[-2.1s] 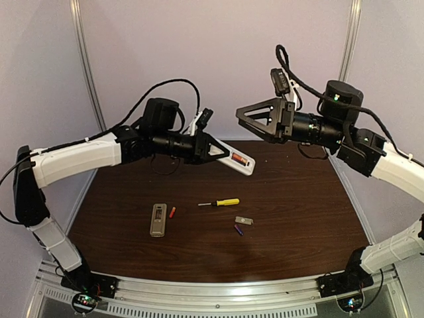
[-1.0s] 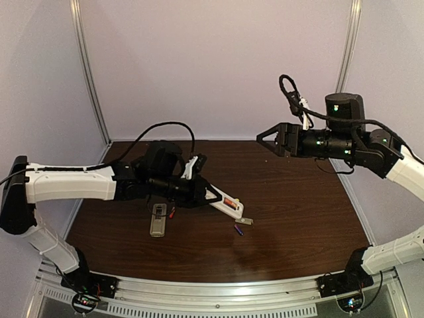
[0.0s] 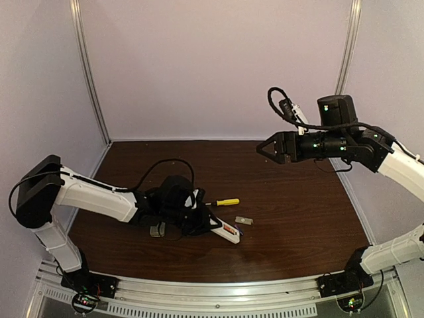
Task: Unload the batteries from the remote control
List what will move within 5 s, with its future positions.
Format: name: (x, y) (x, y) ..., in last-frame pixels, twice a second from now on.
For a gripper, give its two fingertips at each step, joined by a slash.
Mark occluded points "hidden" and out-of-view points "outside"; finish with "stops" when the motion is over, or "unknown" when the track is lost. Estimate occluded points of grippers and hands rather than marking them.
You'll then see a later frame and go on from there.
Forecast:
white remote control: (221, 228) (219, 232) (218, 234) (216, 238) (214, 240) stops
robot's left gripper: (217, 227)/(221, 225) (215, 231)/(219, 229) (214, 233)/(219, 230) (205, 241)/(217, 235) (195, 245)/(214, 238) (188, 239)/(213, 234) (182, 215)/(206, 219) (188, 201)/(206, 212) (193, 195)/(206, 209) (201, 192)/(206, 206) (201, 197)/(204, 209)
robot's right gripper: (258, 149)/(275, 147) (252, 155)/(269, 153) (251, 154)/(269, 151) (251, 153)/(269, 151) (253, 156)/(270, 153) (256, 165)/(274, 161) (258, 158)/(280, 157) (256, 161)/(279, 161) (265, 178)/(287, 169) (267, 181)/(289, 173) (265, 177)/(288, 173)

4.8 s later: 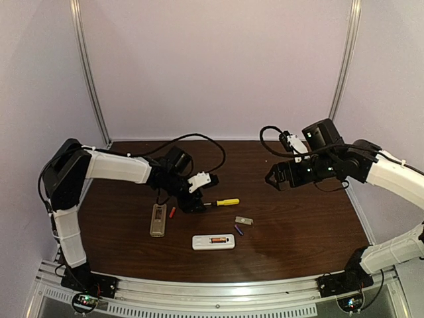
yellow-handled screwdriver: (221, 203) (221, 203) (221, 203) (221, 202) (220, 200) (220, 198) (229, 186) (238, 182) (248, 179) (255, 177) (259, 175)
robot's left gripper: (201, 197)/(205, 210) (202, 201)/(204, 211) (207, 199)/(209, 206) (208, 203)/(209, 205) (208, 204)/(209, 204) (208, 202)/(208, 202) (215, 190)/(215, 190) (225, 186)/(225, 186) (234, 183)/(234, 183) (240, 181)/(240, 181) (244, 179)/(244, 179)
robot's right gripper: (267, 179)/(290, 174) (263, 176)/(286, 172) (260, 175)/(284, 172) (260, 175)/(284, 172) (260, 175)/(284, 172) (264, 170)/(287, 167) (277, 158)/(299, 163) (280, 150)/(298, 166) (269, 156)/(282, 181) (262, 163)/(270, 187) (258, 167)/(263, 186)

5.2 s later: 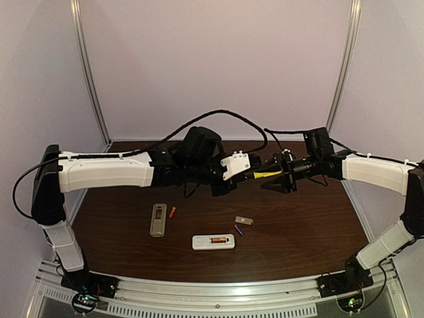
yellow-handled screwdriver: (260, 175) (260, 178) (261, 179) (262, 175) (265, 174) (272, 179) (279, 189) (283, 197) (286, 200) (289, 202) (291, 204)
robot's left gripper: (245, 179)/(245, 179) (246, 181)/(246, 181) (246, 174)/(248, 186) (227, 165)/(232, 186) (203, 160)/(214, 185) (196, 173)/(209, 194) (188, 193)/(200, 216) (190, 216)/(197, 239) (193, 225)/(198, 249) (199, 232)/(202, 255) (202, 235)/(205, 258)
robot's right gripper: (257, 171)/(262, 186) (258, 175)/(260, 182) (259, 176)/(260, 179) (261, 171)/(262, 174) (265, 169)/(267, 172) (272, 175)/(273, 178) (279, 186)/(281, 188) (283, 193)/(285, 195) (286, 197)/(289, 199) (290, 199)/(293, 201) (291, 200)/(294, 202)

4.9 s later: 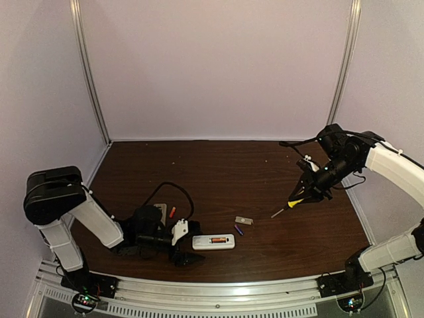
white remote control: (213, 242) (213, 242) (213, 242) (212, 239) (210, 237) (206, 210) (192, 190) (189, 198) (194, 206) (210, 213) (221, 214)
yellow-handled screwdriver: (291, 204) (291, 206) (291, 206) (291, 205) (290, 205) (288, 196) (284, 173) (279, 173) (275, 176) (275, 185) (269, 188)
robot's left gripper: (202, 234)/(204, 258) (205, 234)/(209, 256) (210, 231)/(213, 251) (213, 238)/(213, 250) (208, 232)/(209, 245) (201, 206)/(205, 220) (185, 187)/(194, 198) (177, 191)/(185, 201) (185, 203)/(195, 212) (205, 208)/(213, 217) (214, 208)/(222, 218)
robot's right gripper: (291, 200)/(294, 202) (291, 202)/(294, 204) (291, 202)/(294, 204) (291, 203)/(294, 205) (289, 201)/(292, 203) (288, 193)/(291, 194) (286, 169)/(289, 171) (279, 161)/(281, 164) (279, 170)/(282, 171) (279, 182)/(282, 183) (268, 185)/(271, 187)

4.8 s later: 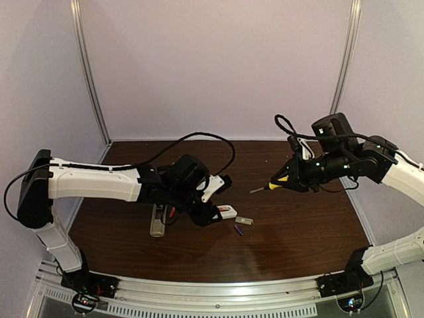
white remote control: (218, 213) (227, 214) (233, 214) (233, 212) (233, 211) (233, 213) (232, 216) (229, 219) (224, 223) stops
yellow-handled screwdriver: (272, 186) (265, 193) (260, 197) (260, 197) (260, 197) (259, 199) (257, 200) (252, 204) (248, 210) (246, 212) (248, 213)
robot's left gripper: (212, 209)/(220, 219) (219, 209)/(227, 220) (228, 205)/(234, 218) (229, 203)/(234, 217) (229, 204)/(234, 218) (227, 208)/(232, 222) (229, 208)/(234, 222) (226, 212)/(231, 226) (223, 215)/(227, 229) (220, 219)/(223, 233) (222, 214)/(226, 229)
robot's right gripper: (272, 182)/(275, 183) (261, 191)/(265, 193) (260, 192)/(264, 194) (261, 192)/(265, 193) (261, 193)/(264, 194) (256, 199)/(259, 199) (257, 195)/(261, 195) (251, 201)/(255, 200) (244, 209)/(248, 208) (242, 213)/(245, 213) (246, 209)/(250, 209)

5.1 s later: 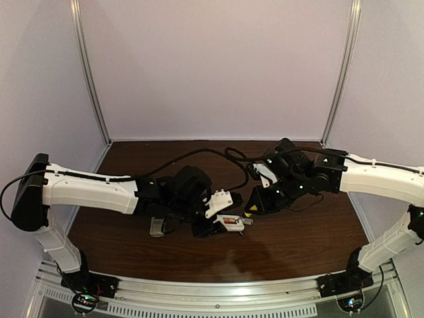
white remote control: (223, 223) (225, 225) (224, 226) (222, 227) (222, 231) (223, 237) (224, 241) (226, 239) (227, 241) stops
yellow-handled screwdriver: (248, 213) (250, 215) (251, 215) (250, 217) (249, 221) (250, 227) (250, 230) (251, 228) (253, 226) (249, 220) (249, 220)
robot's left gripper: (221, 216)/(226, 230) (222, 217)/(227, 231) (222, 219)/(227, 233) (219, 220)/(224, 234) (219, 222)/(223, 236) (223, 228)/(227, 242) (223, 235)/(226, 248) (224, 234)/(227, 247) (224, 238)/(226, 251) stops
robot's right gripper: (246, 211)/(249, 210) (247, 212)/(251, 212) (248, 213)/(251, 213) (245, 215)/(248, 214) (245, 217)/(248, 216) (248, 222)/(251, 222) (246, 228)/(249, 228) (247, 227)/(250, 226) (246, 221)/(249, 220) stops

